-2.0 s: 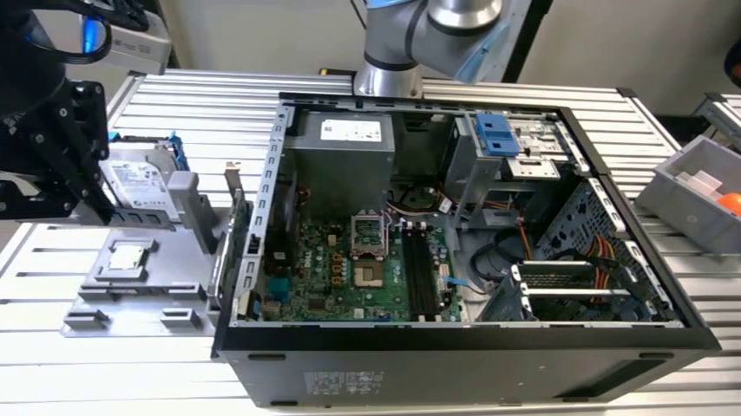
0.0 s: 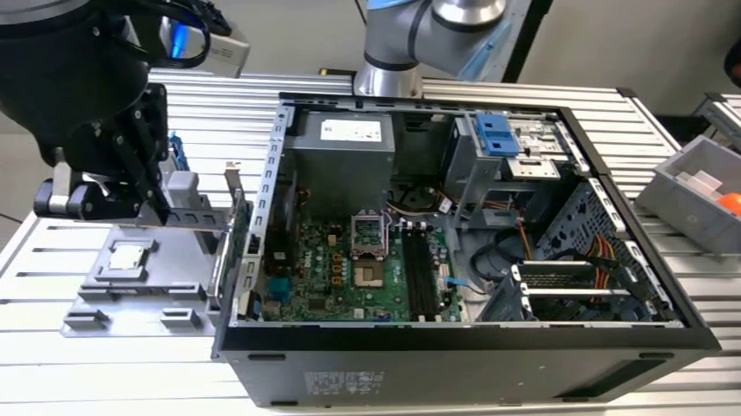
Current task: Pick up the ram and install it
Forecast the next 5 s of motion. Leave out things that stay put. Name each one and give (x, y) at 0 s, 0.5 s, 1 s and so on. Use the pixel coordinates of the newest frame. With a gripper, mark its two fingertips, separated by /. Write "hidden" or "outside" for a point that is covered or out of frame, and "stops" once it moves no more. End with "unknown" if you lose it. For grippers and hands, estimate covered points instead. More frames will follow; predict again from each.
RAM stick: (150, 218) (162, 218) (173, 218) (184, 218) (195, 218) (205, 218) (215, 218) (227, 218) (238, 218) (249, 217) (261, 217)
gripper: (159, 216)/(159, 216) (171, 216)/(171, 216) (181, 217)/(181, 217) (194, 217)/(194, 217) (204, 217)/(204, 217) (215, 217)/(215, 217) (225, 217)/(225, 217) (237, 217)/(237, 217) (250, 217)/(250, 217) (262, 217)/(262, 217) (273, 217)/(273, 217)

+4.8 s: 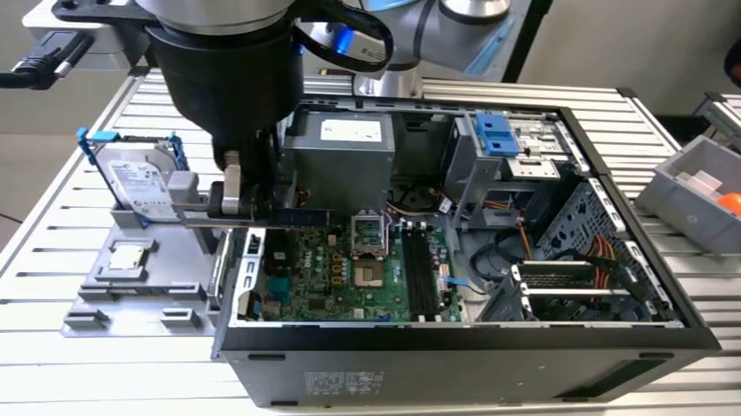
RAM stick: (256, 217) (269, 217) (280, 217) (292, 217) (303, 217) (316, 217) (326, 217) (336, 217) (346, 217) (357, 217) (368, 217)
gripper: (269, 217)/(269, 217) (280, 217)/(280, 217) (292, 217)/(292, 217) (304, 218)/(304, 218) (316, 218)/(316, 218) (329, 218)/(329, 218) (341, 218)/(341, 218) (350, 218)/(350, 218) (361, 218)/(361, 218) (371, 218)/(371, 218) (380, 218)/(380, 218)

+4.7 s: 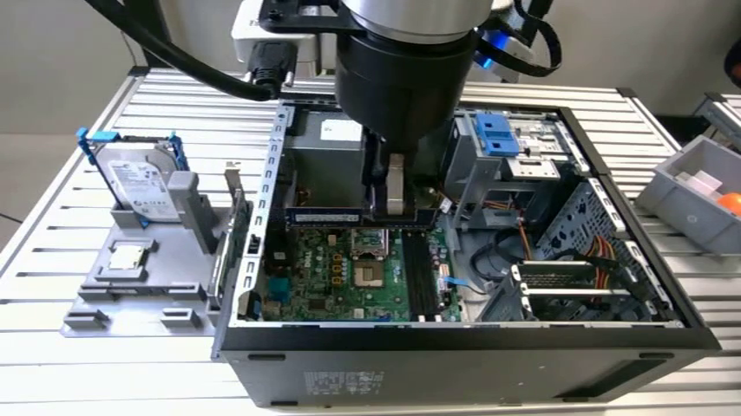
RAM stick: (361, 217) (372, 217) (384, 217) (395, 217) (409, 217) (423, 217) (435, 217) (443, 217) (449, 217) (457, 217) (462, 217)
gripper: (375, 218)/(375, 218) (384, 218)/(384, 218) (396, 218)/(396, 218) (408, 219)/(408, 219) (422, 219)/(422, 219) (434, 219)/(434, 219) (443, 219)/(443, 219) (449, 219)/(449, 219) (455, 219)/(455, 219) (462, 219)/(462, 219) (468, 219)/(468, 219)

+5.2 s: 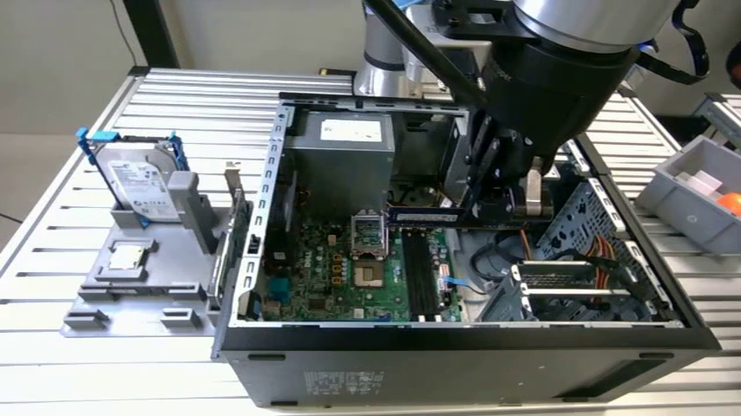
RAM stick: (464, 217) (471, 217) (478, 217) (491, 217) (505, 217) (518, 217) (521, 217) (525, 217) (529, 217) stops
gripper: (470, 219)/(470, 219) (475, 219)/(475, 219) (484, 219)/(484, 219) (497, 219)/(497, 219) (509, 219)/(509, 219) (520, 219)/(520, 219) (529, 219)/(529, 219) stops

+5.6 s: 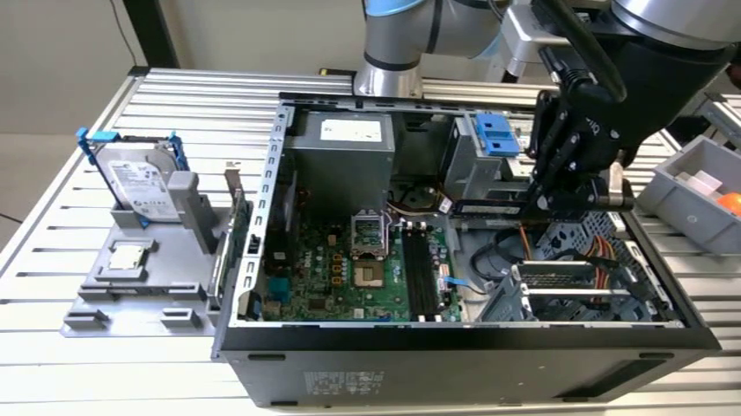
RAM stick: (527, 210) (525, 206) (522, 201) (520, 195) (517, 188) (513, 180) (512, 178) (511, 175) (510, 173) stops
gripper: (530, 212)/(530, 212) (528, 209)/(528, 209) (526, 204)/(526, 204) (524, 198)/(524, 198) (520, 190)/(520, 190) (517, 182)/(517, 182) (514, 176)/(514, 176) stops

